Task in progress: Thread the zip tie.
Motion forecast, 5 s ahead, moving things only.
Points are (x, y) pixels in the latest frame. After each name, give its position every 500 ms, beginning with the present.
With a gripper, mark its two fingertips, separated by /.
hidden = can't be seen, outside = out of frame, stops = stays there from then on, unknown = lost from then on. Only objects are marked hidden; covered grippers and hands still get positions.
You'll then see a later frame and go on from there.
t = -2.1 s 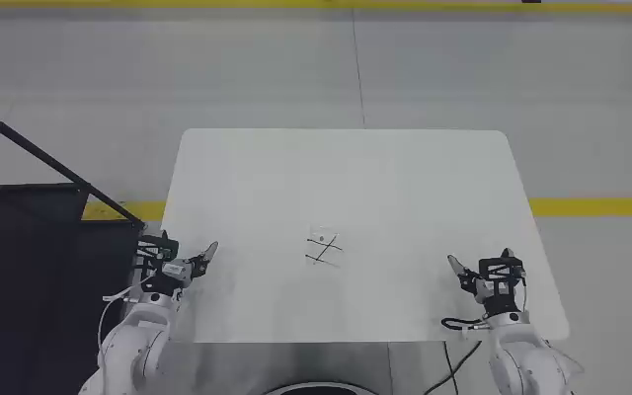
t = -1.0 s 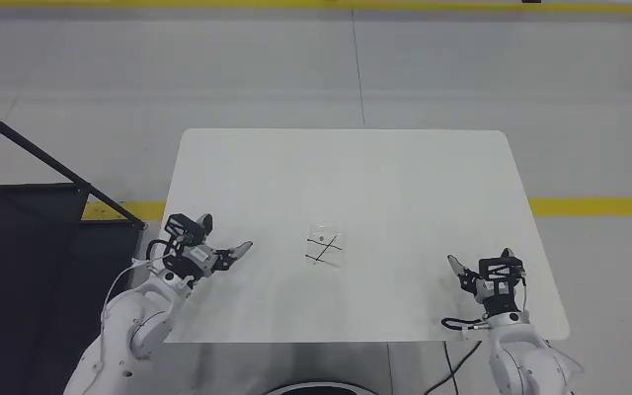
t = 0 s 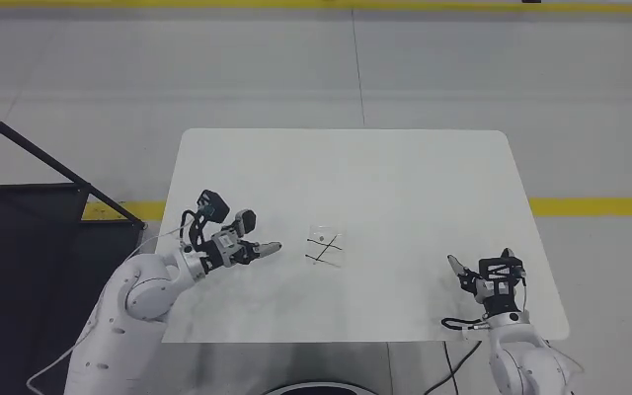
robot's left gripper: (251, 214)/(281, 248) (273, 232)/(296, 246) (279, 236)/(304, 246) (290, 236)/(311, 234) (300, 236)/(312, 234) (303, 237)/(313, 235) (305, 237)/(313, 236) (307, 237)/(312, 236) (309, 235)/(310, 235) (306, 232)/(306, 232) (302, 239)/(302, 239)

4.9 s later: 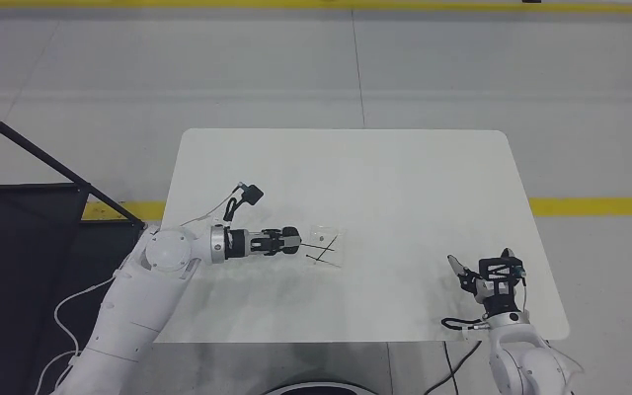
black zip tie: (315, 247) (319, 249) (321, 253) (324, 257) (328, 263) (331, 264) (333, 267) (335, 268) (336, 269) (339, 265) (343, 259)
robot's left gripper: (302, 239)/(302, 239) (304, 242)/(304, 242) (300, 245)/(300, 246) (302, 247)/(302, 247) (311, 254)/(311, 254) (313, 256)/(313, 256) (317, 260)/(317, 260) (320, 260)/(320, 260) (321, 261)/(321, 261) (322, 261)/(322, 261) (318, 243)/(319, 256)
robot's right gripper: (445, 258)/(507, 252) (442, 259)/(504, 251) (379, 288)/(419, 254) (372, 294)/(409, 256) (359, 305)/(358, 271) (355, 302)/(353, 272) (355, 280)/(348, 267) (346, 277)/(344, 271) (347, 274)/(345, 270) (347, 270)/(347, 270) (354, 260)/(354, 260)

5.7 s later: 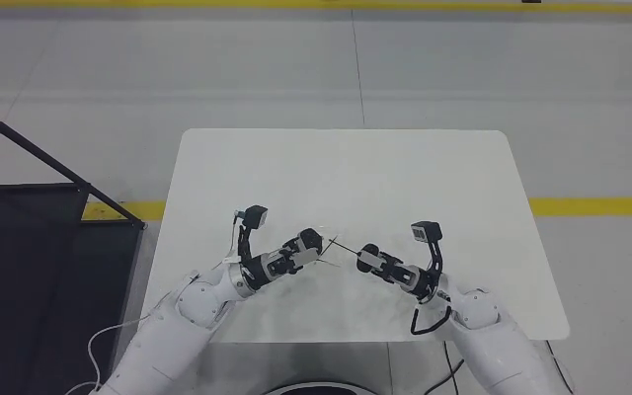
black zip tie: (348, 249) (346, 245) (346, 239) (346, 241) (346, 241) (346, 241) (345, 240) (344, 239) (342, 238) (328, 234) (295, 227)
robot's left gripper: (318, 236)/(316, 254) (323, 234)/(327, 252) (331, 230)/(338, 243) (338, 232)/(341, 237) (341, 233)/(345, 237) (344, 234)/(346, 237) (344, 234)/(348, 240) (345, 234)/(347, 237) (346, 235)/(346, 235) (329, 223)/(329, 223) (271, 214)/(271, 214)
robot's right gripper: (358, 253)/(358, 253) (355, 246)/(355, 246) (355, 243)/(355, 243) (354, 245)/(354, 245) (355, 245)/(355, 245) (355, 245)/(355, 245) (355, 244)/(355, 244) (354, 244)/(354, 244) (354, 244)/(353, 244) (361, 247)/(353, 241) (337, 271)/(350, 242)

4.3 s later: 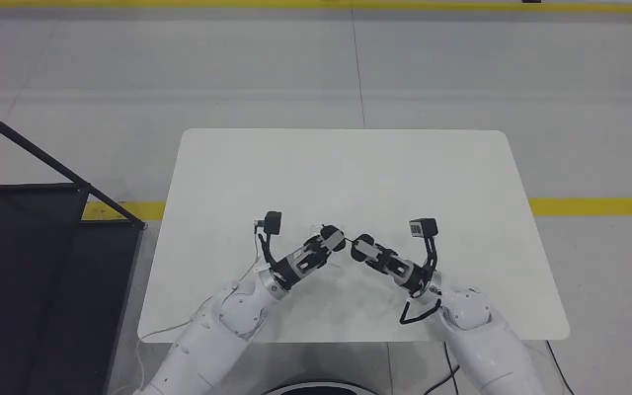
black zip tie: (342, 237) (308, 230) (275, 223) (259, 211) (236, 208) (228, 204) (224, 199) stops
robot's left gripper: (342, 231)/(342, 231) (292, 215)/(292, 215) (270, 216)/(270, 216) (257, 202)/(257, 202) (232, 202)/(232, 202) (232, 195)/(232, 195) (224, 193)/(224, 193) stops
robot's right gripper: (357, 243)/(353, 241) (342, 266)/(350, 242) (337, 271)/(350, 242) (317, 268)/(351, 237) (302, 269)/(348, 234) (294, 270)/(350, 237) (291, 265)/(326, 246) (293, 259)/(316, 246) (295, 257)/(315, 247) (300, 256)/(312, 249) (305, 251)/(306, 250)

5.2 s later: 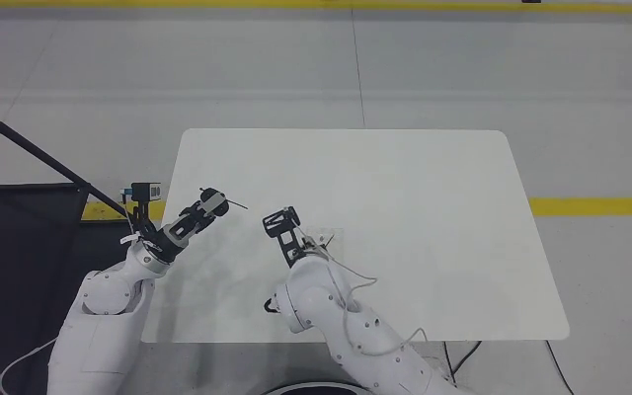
black zip tie: (223, 198) (238, 204) (260, 219) (274, 231) (303, 251) (313, 262) (313, 262) (314, 265) stops
black zip tie: hidden hidden hidden (335, 246) (332, 238) (326, 249) (328, 250) (331, 250) (332, 253) (329, 255) (327, 257)
robot's left gripper: (224, 193)/(224, 193) (240, 199)/(240, 199) (274, 224)/(274, 224) (277, 226)/(277, 227) (307, 247)/(307, 247) (317, 259)/(317, 259) (319, 259)/(319, 260) (319, 263)/(319, 263) stops
robot's right gripper: (305, 247)/(306, 247) (314, 225)/(315, 225) (327, 225)/(327, 224) (327, 232)/(327, 232) (327, 228)/(327, 228) (318, 244)/(319, 243) (316, 245)/(317, 245) (326, 245)/(326, 245) (328, 250)/(328, 249) (321, 253)/(321, 252) (318, 255)/(318, 254)

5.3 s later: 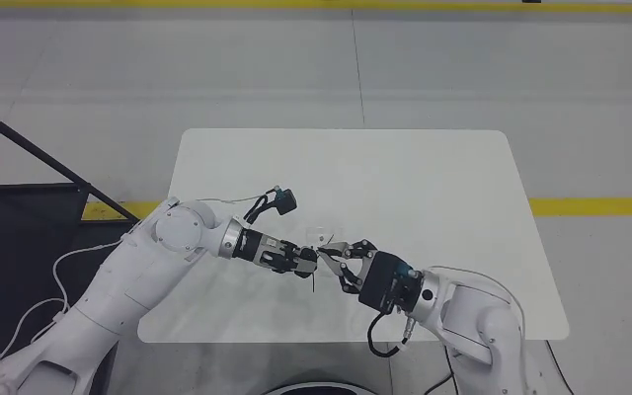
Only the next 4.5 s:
robot's right gripper: (315, 252)/(316, 251) (316, 254)/(316, 254) (315, 253)/(315, 252) (314, 247)/(315, 247) (318, 239)/(319, 238) (328, 236)/(328, 235) (324, 244)/(324, 243) (318, 259)/(319, 258) (316, 272)/(316, 272) (311, 281)/(311, 280)

